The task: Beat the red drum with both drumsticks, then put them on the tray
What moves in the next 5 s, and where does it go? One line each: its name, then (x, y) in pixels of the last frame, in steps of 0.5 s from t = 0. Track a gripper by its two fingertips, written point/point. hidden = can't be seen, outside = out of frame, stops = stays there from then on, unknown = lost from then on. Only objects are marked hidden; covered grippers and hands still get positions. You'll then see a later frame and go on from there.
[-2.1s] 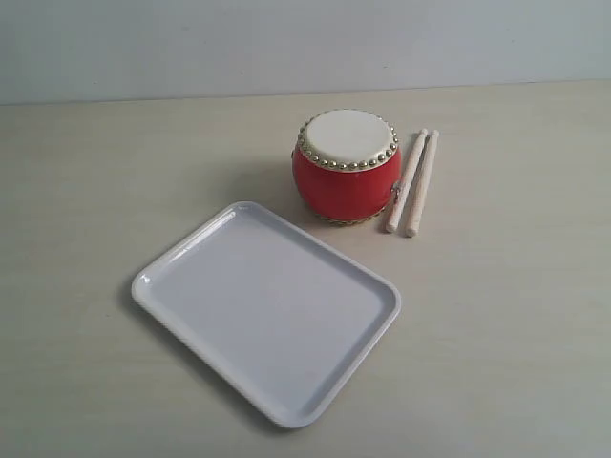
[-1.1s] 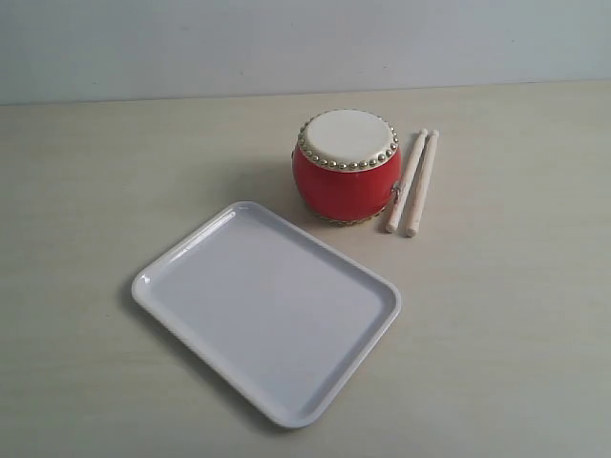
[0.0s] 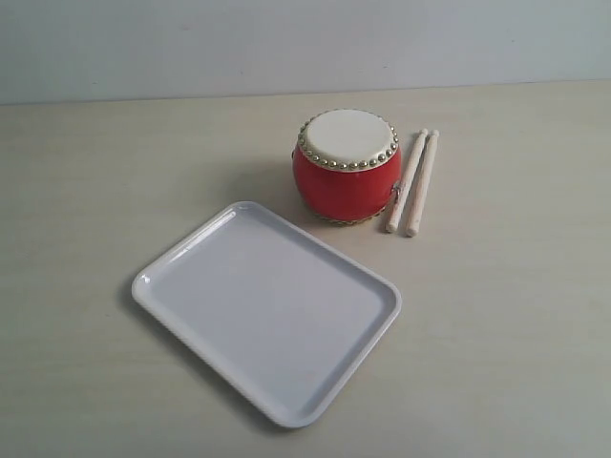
robot's right gripper: outside outside outside outside outside outside outside (457, 112)/(458, 112) (426, 148)/(445, 152) (411, 140)/(434, 149) (407, 150)/(428, 160)

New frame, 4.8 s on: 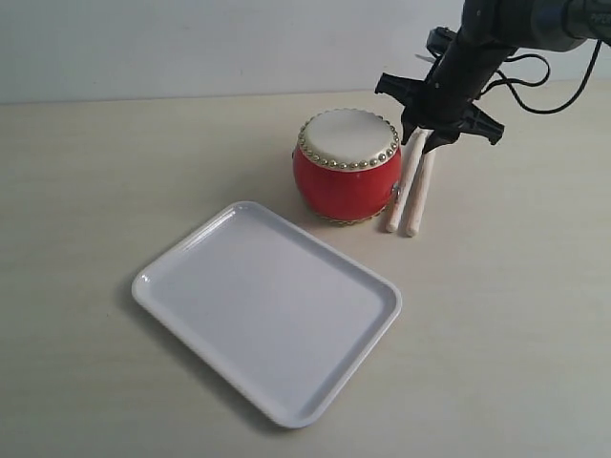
wooden drumstick: (407, 180) (407, 180) (406, 180) (415, 159) (424, 138) (433, 117) (523, 29) (527, 68) (497, 110) (419, 112) (313, 135)
robot's left gripper: outside outside outside outside outside outside outside (127, 196)/(127, 196) outside (201, 309)/(201, 309) (167, 247)/(167, 247)
robot's right gripper: (406, 142)/(428, 152) (407, 149)/(428, 159) (406, 154)/(427, 164) (406, 156)/(427, 165) (411, 159)/(422, 164) (439, 77)/(451, 82) outside outside (471, 34)/(486, 39) (386, 13)/(401, 20) (273, 75)/(291, 80)

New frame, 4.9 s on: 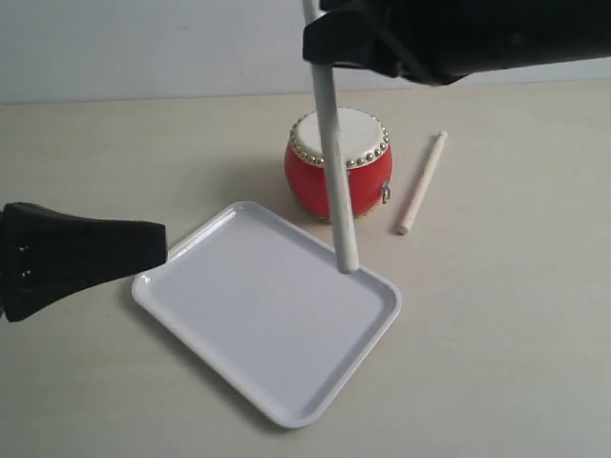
wooden drumstick: (329, 128) (249, 165) (189, 204) (164, 232) (143, 236) (137, 239) (137, 239) (140, 238) (141, 238) (136, 251) (143, 267)
robot's left gripper: (181, 247)/(181, 247) (157, 264)/(165, 271) (146, 274)/(163, 259) (144, 282)/(163, 266) (150, 285)/(165, 269) (150, 307)/(166, 289) (155, 314)/(172, 296) (168, 314)/(183, 297) (172, 309)/(181, 298) stops
robot's right gripper: (302, 46)/(320, 51) (209, 145)/(228, 149) (172, 158)/(191, 163) (150, 168)/(169, 174) (116, 170)/(135, 175) (115, 177)/(134, 182) (115, 177)/(134, 182) (115, 177)/(134, 182) (120, 175)/(139, 180) (116, 175)/(135, 183) (117, 207)/(136, 213)

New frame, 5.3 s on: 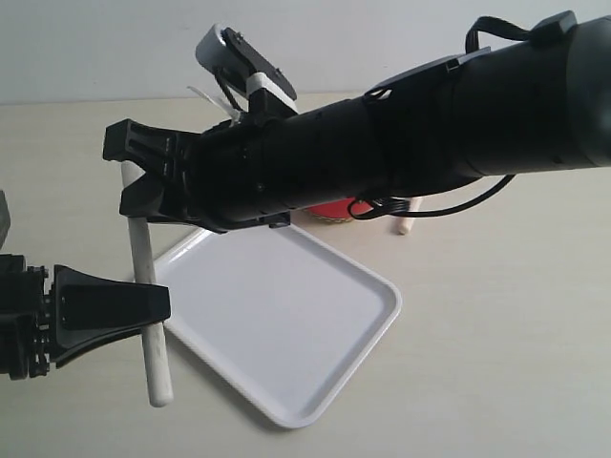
wooden drumstick: (143, 267) (153, 260) (136, 255) (143, 237) (140, 241) (122, 228) (102, 210) (98, 203) (95, 197) stops
robot's left gripper: (171, 310)/(179, 302) (168, 313)/(182, 298) (168, 315)/(181, 296) (169, 315)/(182, 296) (171, 309)/(176, 303) (171, 311)/(176, 304) (142, 281)/(148, 275) (134, 266)/(139, 260) stops
robot's right gripper: (122, 204)/(140, 211) (136, 200)/(153, 208) (123, 192)/(142, 199) (138, 170)/(157, 178) (130, 179)/(149, 187) (94, 149)/(155, 164) outside outside (410, 71)/(430, 88) (450, 138)/(491, 147) (421, 158)/(459, 171)

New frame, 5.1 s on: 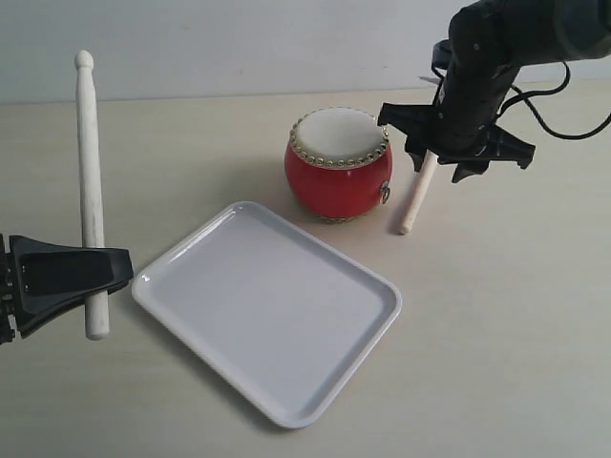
wooden drumstick: (423, 183) (423, 183) (423, 183) (423, 183) (423, 183) (423, 183) (423, 183) (423, 183) (425, 184) (437, 188) (449, 189)
robot's right gripper: (419, 165)/(457, 177) (409, 177)/(445, 190) (411, 177)/(447, 189) (440, 151)/(473, 168) (422, 175)/(452, 194) (424, 179)/(456, 197) (422, 177)/(454, 194) (419, 180)/(449, 198) (420, 179)/(450, 197) (433, 200)/(465, 213) (451, 221)/(486, 225)

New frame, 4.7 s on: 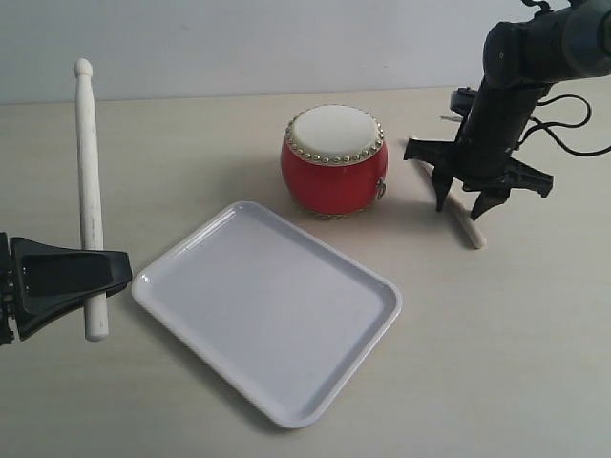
wooden drumstick: (90, 200) (87, 188) (83, 168) (79, 148) (106, 169) (144, 166) (163, 151) (181, 164) (190, 163) (211, 154) (256, 144)
wooden drumstick: (446, 193) (458, 179) (480, 155) (502, 131) (460, 159) (415, 178) (404, 179) (388, 161) (389, 135) (391, 90) (418, 63)
robot's left gripper: (131, 274)/(137, 267) (131, 274)/(137, 267) (131, 273)/(137, 266) (124, 248)/(131, 243) (60, 236)/(75, 238) (123, 214)/(137, 220) (135, 204)/(148, 210) (155, 222)/(167, 229) (159, 217)/(171, 223) (181, 200)/(193, 207) (221, 197)/(232, 203)
robot's right gripper: (440, 208)/(474, 218) (458, 223)/(486, 225) (470, 225)/(489, 220) (505, 186)/(520, 184) (505, 161)/(521, 158) (434, 221)/(450, 217) (421, 219)/(437, 216) (398, 197)/(414, 196) (412, 228)/(427, 225) (404, 122)/(421, 120) (425, 111)/(442, 108)

